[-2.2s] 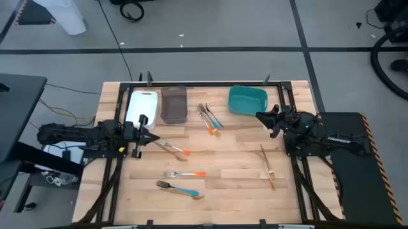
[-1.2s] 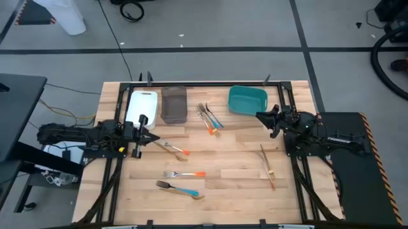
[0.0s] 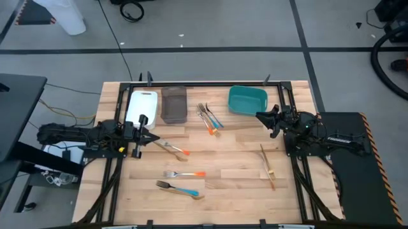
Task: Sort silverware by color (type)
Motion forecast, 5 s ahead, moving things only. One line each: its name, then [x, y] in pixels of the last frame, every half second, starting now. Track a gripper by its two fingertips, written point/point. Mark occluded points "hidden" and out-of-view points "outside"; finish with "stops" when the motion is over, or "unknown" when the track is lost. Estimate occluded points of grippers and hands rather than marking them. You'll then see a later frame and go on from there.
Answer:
robot's left gripper: [160, 138]/[160, 138] [160, 138]/[160, 138] [160, 138]/[160, 138] [160, 137]/[160, 138] [164, 131]/[164, 131] [177, 131]/[177, 132] [190, 121]/[190, 121] [199, 116]/[199, 117] [206, 117]/[205, 119] [210, 114]/[208, 119] [210, 118]/[208, 123]
robot's right gripper: [256, 115]/[256, 113] [256, 115]/[256, 113] [256, 115]/[256, 113] [259, 110]/[259, 108] [256, 113]/[256, 111] [249, 116]/[250, 114] [246, 115]/[247, 113] [244, 114]/[245, 112] [241, 121]/[242, 118] [238, 122]/[239, 119] [237, 124]/[238, 121]

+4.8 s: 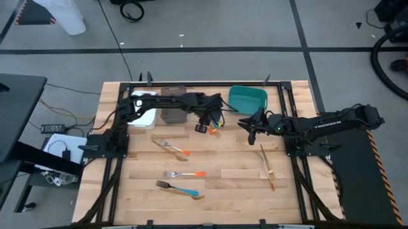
gold fork: [209, 122] [209, 122] [209, 122] [208, 123] [208, 122] [208, 120] [208, 117] [208, 114] [198, 109] [182, 102] [171, 101]
robot's left gripper: [211, 116]/[209, 121] [210, 118]/[208, 123] [209, 117]/[208, 122] [207, 118]/[205, 122] [205, 121]/[205, 122] [208, 119]/[208, 121] [212, 118]/[212, 119] [212, 122]/[212, 124] [200, 109]/[201, 110] [185, 100]/[186, 101] [173, 101]/[174, 101]
robot's right gripper: [238, 123]/[239, 121] [237, 124]/[238, 122] [237, 125]/[238, 122] [237, 125]/[238, 122] [237, 124]/[238, 122] [239, 119]/[240, 116] [241, 114]/[242, 112] stops

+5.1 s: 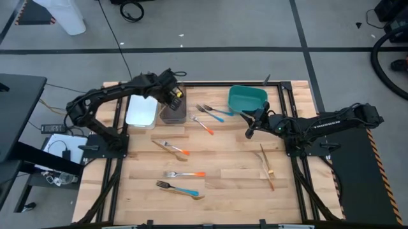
robot's left gripper: [171, 101]/[172, 101] [169, 102]/[170, 103] [171, 105]/[172, 106] [173, 102]/[176, 104] [185, 98]/[189, 101] [196, 105]/[199, 109] [203, 113]/[205, 118] [202, 123]/[202, 128] [186, 134]/[185, 139] [182, 136]/[180, 142] [178, 143]/[177, 149]

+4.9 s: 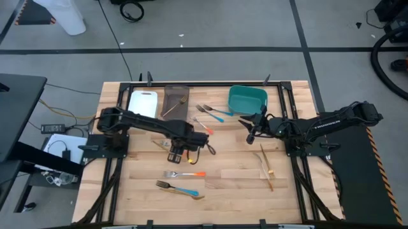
gold fork: [170, 151] [170, 151] hidden hidden hidden hidden hidden [178, 127] [177, 115] [175, 107] [174, 106]
robot's left gripper: [179, 143]/[178, 148] [173, 148]/[172, 153] [169, 150]/[167, 155] [169, 151]/[169, 153] [171, 148]/[170, 152] [168, 150]/[167, 153] [171, 151]/[171, 152] [179, 135]/[180, 136] [181, 116]/[182, 117] [176, 101]/[177, 101] [171, 102]/[172, 102]

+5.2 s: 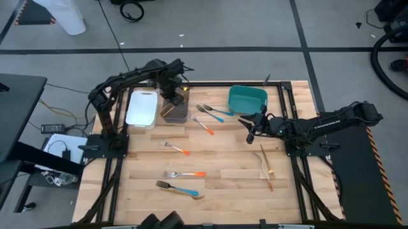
robot's left gripper: [172, 103]/[173, 103] [172, 103]/[173, 104] [173, 98]/[176, 102] [180, 108]/[182, 113] [170, 101]/[173, 106] [169, 104]/[171, 109] [169, 105]/[171, 110] [170, 107]/[170, 109] [169, 108]/[170, 109] [172, 105]/[172, 106] [173, 106]/[174, 107]

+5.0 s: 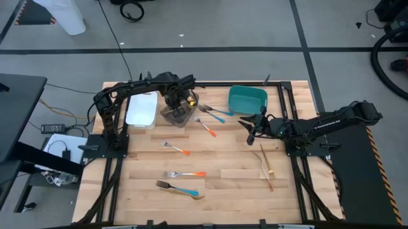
robot's left gripper: [173, 106]/[174, 107] [177, 107]/[178, 108] [178, 106]/[180, 109] [180, 106]/[181, 108] [179, 106]/[181, 109] [184, 117]/[185, 120] [184, 136]/[184, 139] [175, 146]/[174, 149] stops

